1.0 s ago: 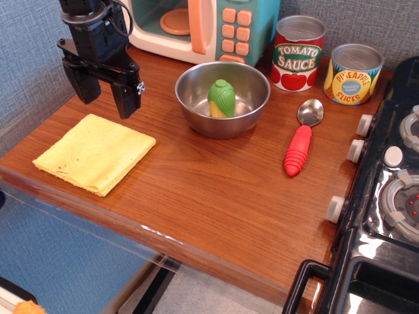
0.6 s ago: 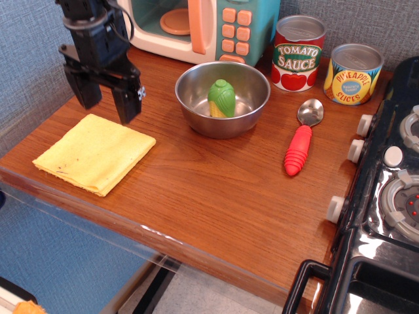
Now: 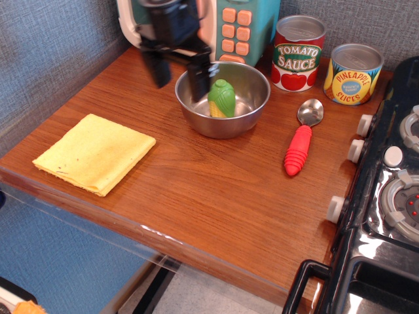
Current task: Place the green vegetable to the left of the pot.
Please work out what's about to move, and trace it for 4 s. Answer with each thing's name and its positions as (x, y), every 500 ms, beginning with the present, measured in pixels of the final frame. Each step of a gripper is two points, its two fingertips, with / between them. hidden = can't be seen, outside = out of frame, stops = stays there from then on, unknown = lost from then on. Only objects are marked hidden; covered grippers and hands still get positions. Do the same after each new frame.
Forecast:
green and yellow toy corn: (221, 99) (221, 99) (224, 101) (228, 102) (189, 74) (139, 37) (126, 57) (122, 75) (125, 80)
black robot gripper: (162, 85)/(198, 100) (193, 84)/(229, 98) (208, 101)/(237, 114) (214, 104)/(241, 115) (175, 75)/(202, 84) (124, 37)/(151, 45) (109, 59)/(137, 66) (107, 78)/(137, 87) (107, 44)/(140, 53)

